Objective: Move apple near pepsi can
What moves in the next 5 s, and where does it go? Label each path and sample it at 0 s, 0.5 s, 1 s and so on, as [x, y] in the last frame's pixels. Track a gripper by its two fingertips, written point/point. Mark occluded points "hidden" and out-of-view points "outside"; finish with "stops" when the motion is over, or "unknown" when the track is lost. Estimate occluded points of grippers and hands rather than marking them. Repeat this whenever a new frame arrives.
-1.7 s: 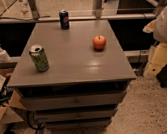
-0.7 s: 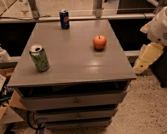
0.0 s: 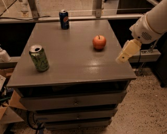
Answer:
red apple: [99, 42] [99, 42] [99, 42] [99, 42] [99, 42] [99, 42] [99, 42] [97, 43] [94, 41] [93, 35] [91, 30]
robot gripper with yellow fingers: [118, 62]/[130, 29] [115, 61]/[128, 29] [110, 58]/[124, 30] [103, 56]/[119, 32] [99, 54]/[116, 35] [95, 53]/[111, 37] [91, 51]/[107, 38] [91, 49]/[98, 40] [89, 47]/[95, 38] [87, 41]/[94, 32] [85, 36]/[92, 28]

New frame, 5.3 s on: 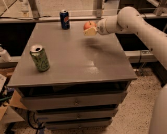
red apple: [90, 28] [87, 21] [81, 19] [75, 19] [71, 22] [71, 24] [73, 25] [74, 24] [74, 24] [74, 26] [74, 26]
robot gripper with yellow fingers: [85, 33]/[91, 25] [81, 26]/[88, 19] [76, 24]/[82, 16] [70, 25]/[76, 17] [67, 27]/[73, 20] [67, 29]/[73, 21] [68, 30]/[74, 22] [69, 30]/[75, 22] [70, 30]/[76, 22] [68, 31]/[78, 21] [73, 29]/[85, 18]

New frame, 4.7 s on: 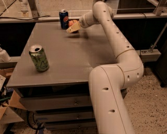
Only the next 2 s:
robot gripper with yellow fingers: [67, 31]/[79, 20] [75, 28]/[88, 17] [83, 24]/[97, 13] [88, 22]/[105, 10] [92, 24]/[110, 13]

